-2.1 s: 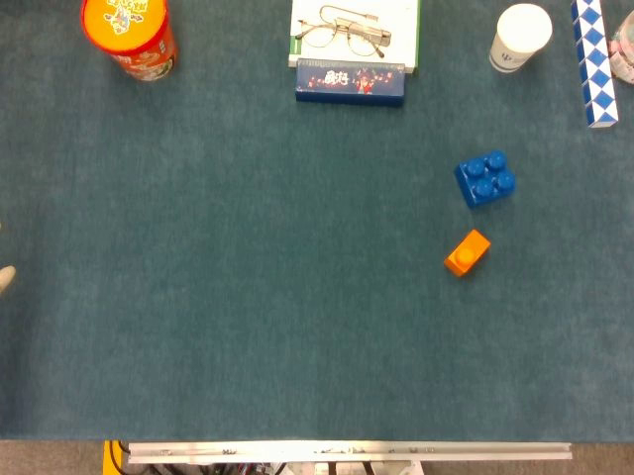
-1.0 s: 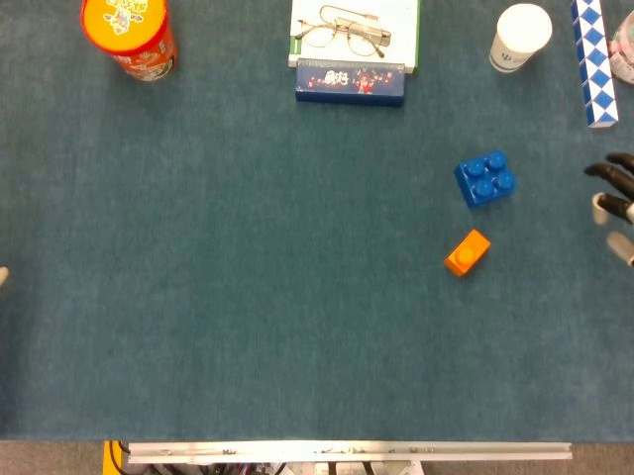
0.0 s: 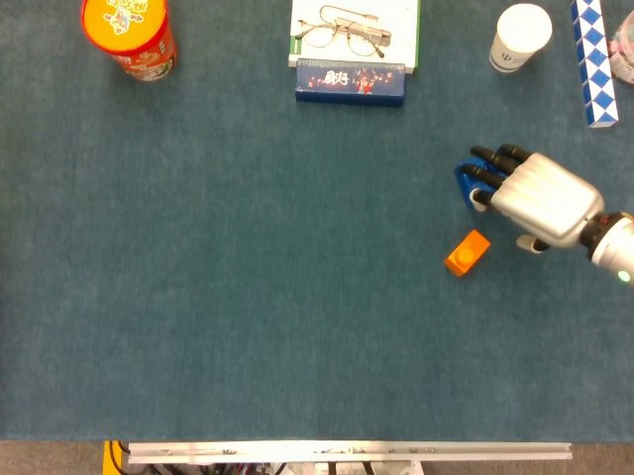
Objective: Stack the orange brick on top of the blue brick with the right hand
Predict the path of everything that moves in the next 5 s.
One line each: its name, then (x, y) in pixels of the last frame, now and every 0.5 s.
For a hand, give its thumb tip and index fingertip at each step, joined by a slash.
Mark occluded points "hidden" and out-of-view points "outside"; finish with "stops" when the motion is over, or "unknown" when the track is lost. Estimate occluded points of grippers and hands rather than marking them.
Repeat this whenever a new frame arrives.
orange brick: (467, 253) (467, 253) (467, 253) (467, 253) (467, 253) (468, 255) (466, 251) (462, 229) (468, 187) (483, 159) (496, 145)
right hand: (520, 240)/(480, 207) (507, 252)/(467, 221) (500, 260)/(460, 232) (494, 264)/(454, 237) (491, 266)/(450, 240) (487, 267)/(453, 243) (482, 262)/(455, 239) (478, 241)/(455, 215) (483, 202)/(467, 172) (495, 176)/(484, 142) (507, 162)/(496, 130)

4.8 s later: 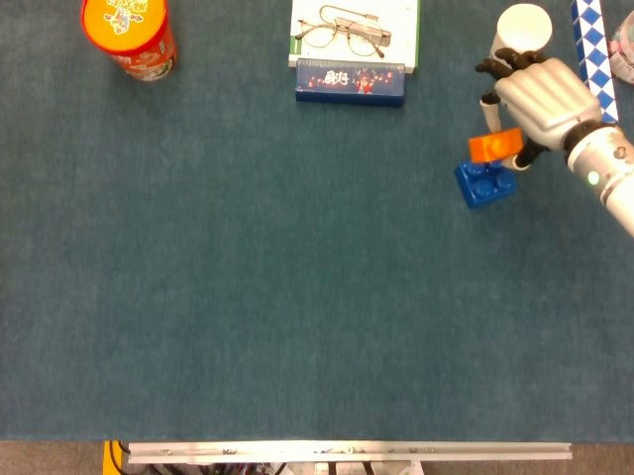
orange brick: (495, 145) (497, 145) (495, 149) (492, 154) (489, 157) (487, 158) (483, 159) (482, 157) (482, 158) (484, 161) (488, 164)
right hand: (506, 162)/(495, 130) (508, 160)/(498, 130) (506, 163)/(495, 133) (503, 166)/(491, 137) (499, 168)/(488, 140) (497, 169)/(486, 141) (493, 170)/(482, 142) (492, 168)/(481, 141) (492, 168)/(481, 141) (494, 171)/(482, 144) (498, 174)/(486, 147)

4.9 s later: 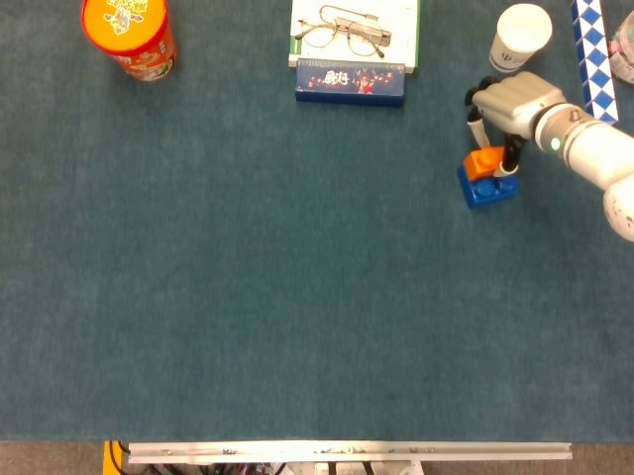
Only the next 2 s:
right hand: (497, 173)/(485, 146) (500, 178)/(487, 150) (496, 186)/(464, 140) (514, 194)/(470, 131) (600, 198)/(573, 128)

